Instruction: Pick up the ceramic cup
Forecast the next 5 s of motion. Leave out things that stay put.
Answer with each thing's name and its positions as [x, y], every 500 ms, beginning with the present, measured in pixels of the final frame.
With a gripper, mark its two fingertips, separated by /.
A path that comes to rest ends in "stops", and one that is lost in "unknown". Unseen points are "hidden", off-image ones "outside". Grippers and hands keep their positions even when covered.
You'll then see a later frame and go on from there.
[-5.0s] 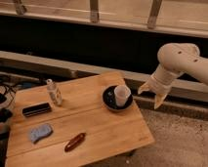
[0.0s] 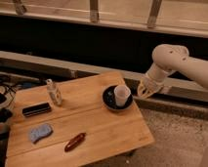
white ceramic cup: [122, 95] [122, 95] [122, 95] [122, 95] [122, 95] [122, 95] [121, 94] [121, 94] [119, 94] [118, 94] [118, 95]
robot's right gripper: [133, 90]/[153, 105] [133, 92]/[146, 101] [135, 92]/[146, 100] [117, 87]/[136, 99] [120, 88]/[136, 99] [119, 86]/[142, 100] [118, 96]/[138, 110] [119, 100]/[137, 113] [123, 100]/[133, 107] [119, 97]/[134, 108] [122, 96]/[134, 105]

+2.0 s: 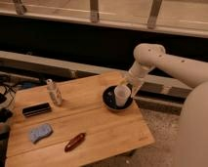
white ceramic cup: [122, 95] [122, 95] [121, 94] [121, 94] [119, 94] [118, 94] [118, 95] [119, 97] stops
robot's right gripper: [120, 88]/[136, 99] [119, 86]/[142, 100] [118, 96]/[138, 110] [119, 100]/[137, 113] [123, 100]/[133, 107] [119, 97]/[134, 108] [122, 96]/[134, 105] [121, 95]/[133, 104] [119, 91]/[137, 104] [113, 90]/[130, 104] [109, 90]/[126, 103]

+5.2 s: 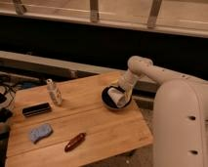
white ceramic cup: [117, 97] [114, 97] [114, 98] [118, 97] [123, 93] [123, 91] [123, 90] [124, 88] [124, 87] [125, 86] [125, 85]
robot's right gripper: [110, 89]/[126, 102] [115, 94]/[122, 99] [118, 94]/[119, 95] [118, 93]/[119, 94] [117, 85]/[118, 86] [118, 87]/[120, 88] [118, 84]/[122, 86] [119, 82]/[121, 83] [119, 83]/[121, 83] [120, 79]/[122, 80] [120, 78]/[122, 79]

